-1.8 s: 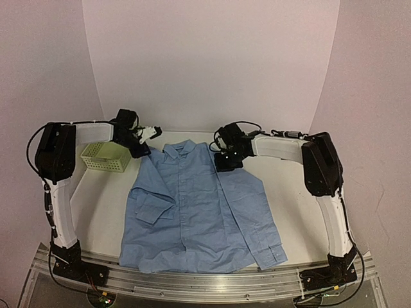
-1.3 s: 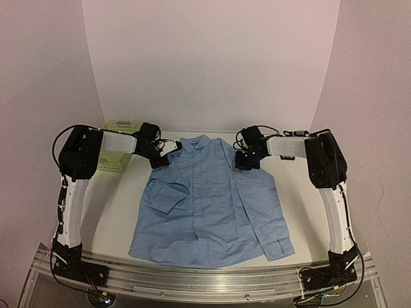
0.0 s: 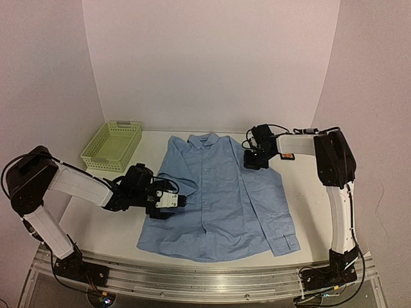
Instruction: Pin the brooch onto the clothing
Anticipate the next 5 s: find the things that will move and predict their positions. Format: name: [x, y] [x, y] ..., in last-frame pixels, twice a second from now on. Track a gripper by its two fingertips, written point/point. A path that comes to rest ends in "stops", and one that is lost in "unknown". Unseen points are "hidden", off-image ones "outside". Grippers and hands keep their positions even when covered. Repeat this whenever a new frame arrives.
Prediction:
blue button-up shirt: [216, 203] [216, 203] [216, 203] [213, 203] [212, 202] [215, 199] [211, 197] [209, 197] [207, 199] [206, 200] [204, 201]
left gripper: [173, 205]/[172, 215] [170, 206]/[169, 209] [155, 207]/[154, 209] [122, 222]/[122, 223] [135, 205]/[134, 207] [172, 125]/[172, 127] [126, 114]/[125, 116] [115, 129]/[114, 131] [115, 167]/[114, 169] [108, 194]/[107, 196] [104, 202]/[100, 204]

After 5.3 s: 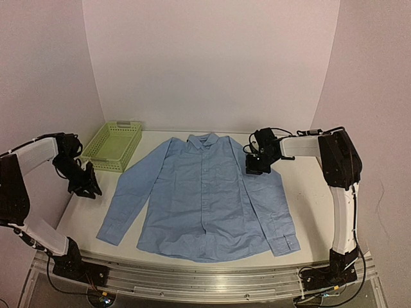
blue button-up shirt: [202, 201] [202, 201] [202, 201] [205, 196] stops
left gripper: [101, 194]/[94, 198] [147, 150]/[145, 152] [166, 143]/[161, 148] [168, 151]/[167, 153] [168, 149]/[166, 150] [178, 144]/[177, 145] [177, 176]/[176, 177] [175, 183]/[175, 184] [174, 183]/[174, 184] [167, 177]/[165, 187] [155, 211]/[150, 224]
right gripper: [248, 171]/[249, 173] [244, 154]/[245, 155] [238, 149]/[240, 151] [245, 147]/[247, 148] [248, 147]/[249, 148] [240, 139]/[241, 141] [196, 203]/[197, 205] [192, 234]/[193, 236] [196, 247]/[197, 249] [201, 226]/[202, 228] [203, 215]/[205, 217]

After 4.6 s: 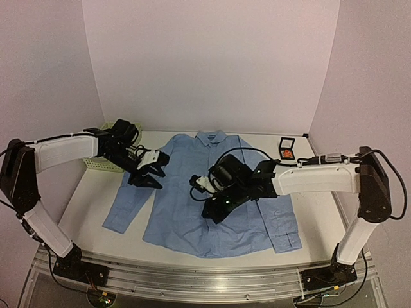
left gripper: [164, 175]/[161, 188] [153, 220]/[147, 233] [144, 235]/[139, 243] [135, 237]/[134, 240] [143, 229]/[139, 237] [159, 210]/[155, 219] [184, 179]/[184, 181] [184, 169]/[186, 178] [182, 170]/[184, 183] [184, 161]/[185, 174] [175, 157]/[179, 171]
right gripper: [202, 214]/[204, 216] [203, 215]/[205, 217] [206, 215]/[207, 217] [208, 215]/[210, 217] [201, 227]/[203, 229] [202, 238]/[203, 240] [210, 249]/[211, 251] [211, 256]/[212, 258] [206, 246]/[208, 248] [235, 188]/[236, 191] [282, 148]/[285, 151]

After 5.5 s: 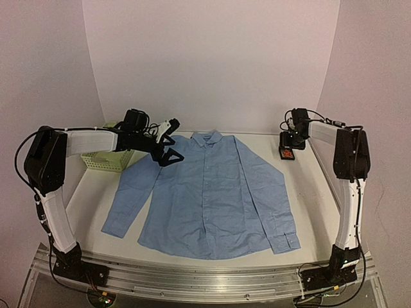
right gripper: [281, 145]/[286, 148] [282, 150]/[287, 152] [282, 152]/[288, 153] [283, 152]/[288, 153] [284, 152]/[288, 154] [284, 151]/[288, 152] [284, 152]/[288, 154] [284, 149]/[288, 152] [284, 153]/[288, 155] stops

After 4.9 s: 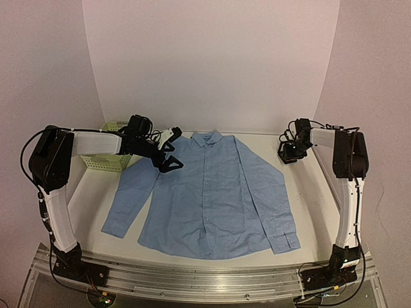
red and gold leaf brooch: [288, 157] [283, 146] [238, 127] [198, 139] [176, 150] [173, 152] [172, 157] [170, 169] [170, 180] [168, 183] [167, 183]
left gripper: [175, 150]/[184, 166] [175, 149]/[183, 165] [178, 135]/[179, 158] [179, 131]/[174, 155] [177, 135]/[171, 156] [175, 145]/[171, 154] [172, 152]/[170, 156] [168, 165]/[166, 168] [167, 176]/[165, 179] [164, 179]/[162, 181] [164, 179]/[163, 182]
right gripper: [285, 157]/[287, 158] [281, 147]/[283, 148] [235, 127]/[236, 129] [195, 140]/[196, 143] [173, 153]/[174, 156] [171, 154]/[172, 158] [169, 153]/[171, 157] [173, 150]/[173, 153] [172, 172]/[173, 175] [170, 177]/[171, 180] [168, 178]/[169, 181]

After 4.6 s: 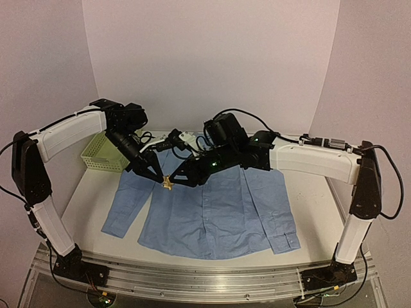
red and gold leaf brooch: [167, 183] [168, 183] [171, 178] [173, 175] [173, 175] [175, 168] [187, 116] [185, 89] [184, 89] [186, 88] [186, 93]
left gripper: [163, 179]/[162, 182] [164, 180]/[163, 182] [168, 175]/[166, 178] [170, 173]/[168, 176] [170, 173]/[168, 175] [172, 162]/[169, 171] [163, 127]/[163, 137] [180, 104]/[176, 112] [187, 101]/[184, 108] [186, 98]/[183, 104] [184, 96]/[182, 101]
right gripper: [170, 178]/[170, 181] [168, 178]/[169, 182] [173, 174]/[174, 177] [175, 170]/[176, 173] [174, 171]/[175, 174] [177, 165]/[178, 168] [192, 115]/[191, 118] [191, 90]/[189, 93] [190, 90]/[188, 93] [192, 89]/[190, 92] [191, 95]/[189, 97]

